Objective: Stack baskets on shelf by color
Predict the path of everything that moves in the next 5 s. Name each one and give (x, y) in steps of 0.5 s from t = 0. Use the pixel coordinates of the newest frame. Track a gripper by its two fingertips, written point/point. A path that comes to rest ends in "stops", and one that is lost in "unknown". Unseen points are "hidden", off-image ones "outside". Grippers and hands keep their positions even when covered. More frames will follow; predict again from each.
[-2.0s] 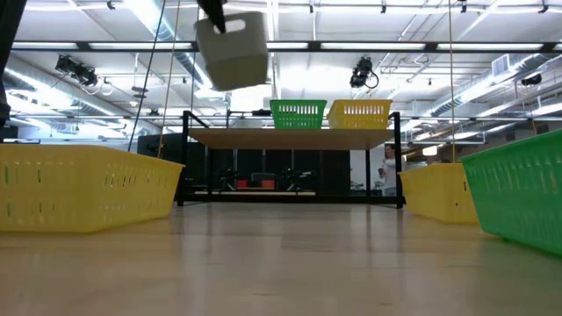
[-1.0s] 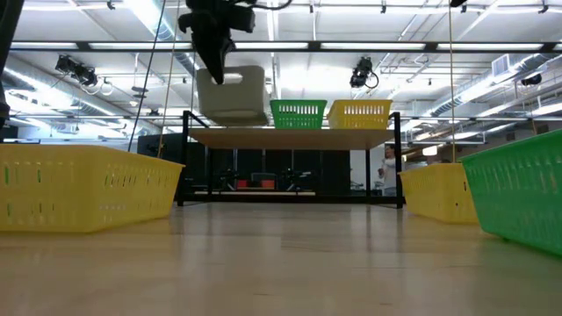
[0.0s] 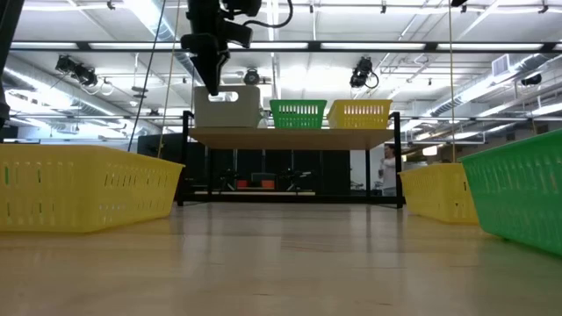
green slotted basket: (529, 193) (529, 193) (529, 193) (529, 193) (529, 193) (529, 193) (529, 193) (529, 193) (530, 189) (507, 169) (406, 108)
robot's left gripper: (216, 96)/(215, 96) (224, 53)/(224, 52) (230, 8)/outside outside outside outside outside (39, 24)/outside (70, 25)/outside outside outside
robot's right gripper: outside/(456, 5) outside outside/(455, 18) (508, 36)/(478, 71) (498, 52)/(476, 88) outside/(557, 79) outside/(545, 113) outside outside outside outside

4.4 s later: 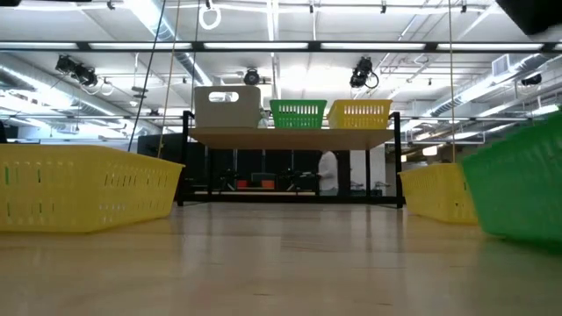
green slotted basket: (528, 181) (426, 120) (324, 59) (293, 51) (302, 71) (303, 78) (303, 80) (302, 83) (301, 112) stops
robot's right gripper: outside outside (291, 11)/(291, 11) (297, 50)/(297, 50) (309, 67)/(309, 67) (310, 75)/(309, 76) (312, 79)/(312, 79) (306, 77)/(306, 78) (308, 89)/(308, 90) (322, 48)/(323, 57) (400, 41)/(393, 60)

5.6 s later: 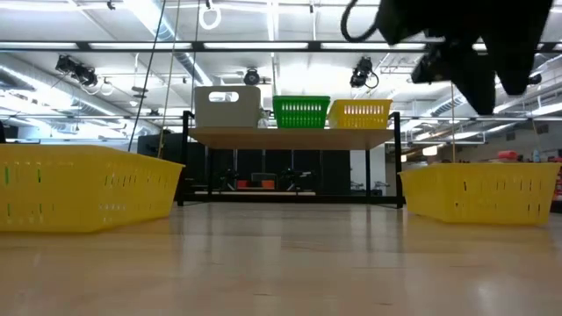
yellow slotted basket: (479, 193) (476, 186) (474, 180) (438, 121) (368, 30) (361, 60) (361, 80) (361, 95) (361, 106) (361, 111) (361, 111)
robot's right gripper: (515, 96)/(487, 116) (484, 162)/(464, 169) (488, 188)/(483, 188) (449, 96)/(448, 97) outside (359, 44)/(359, 44) (360, 71)/(360, 72) (362, 87)/(361, 87) (359, 87)/(358, 88) (358, 52)/(359, 55) outside/(357, 5)

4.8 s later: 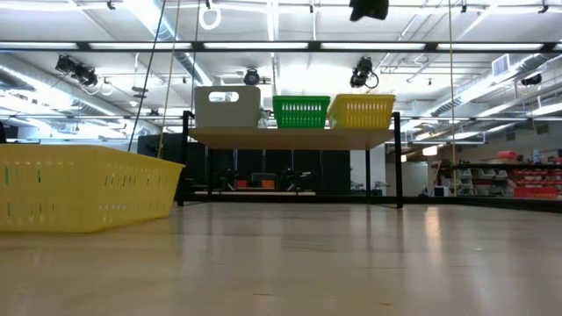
gray plastic bin: hidden hidden hidden hidden hidden (50, 23) (157, 16) (228, 9) (225, 16) (224, 39) (229, 59)
robot's left gripper: outside outside outside outside outside outside outside outside (224, 9)/(224, 9) (212, 27)/(212, 27) (222, 52)/(222, 52)
robot's right gripper: (353, 6)/(354, 19) outside outside outside outside outside outside outside outside outside outside

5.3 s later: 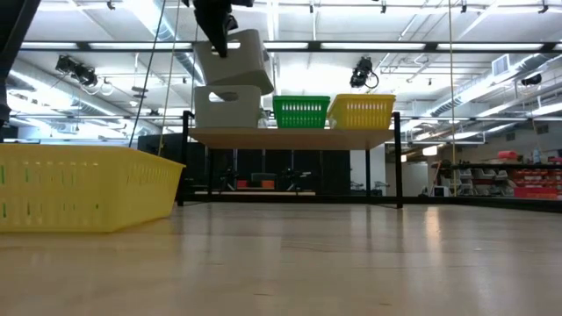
gray plastic bin: (234, 65) (232, 66) (232, 73) (233, 80) (233, 80) (233, 75) (234, 74) (235, 76) (235, 77) (234, 85) (231, 96)

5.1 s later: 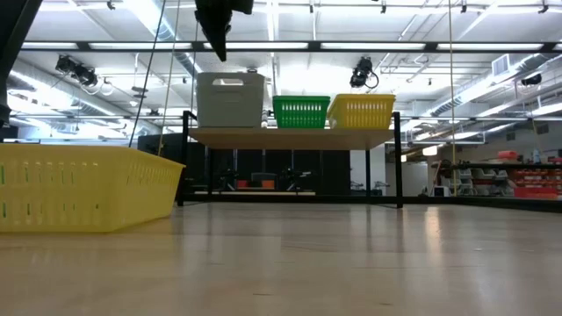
robot's left gripper: (224, 62)/(224, 60) (222, 29)/(222, 23) outside outside outside outside outside outside outside (19, 161)/outside (46, 172)/(32, 169)
robot's right gripper: outside outside outside/(325, 3) outside/(272, 4) (471, 8)/(442, 52) outside/(486, 39) outside/(479, 39) (495, 11)/(465, 48) (490, 12)/(466, 49) (470, 6)/(450, 44) outside/(424, 36)

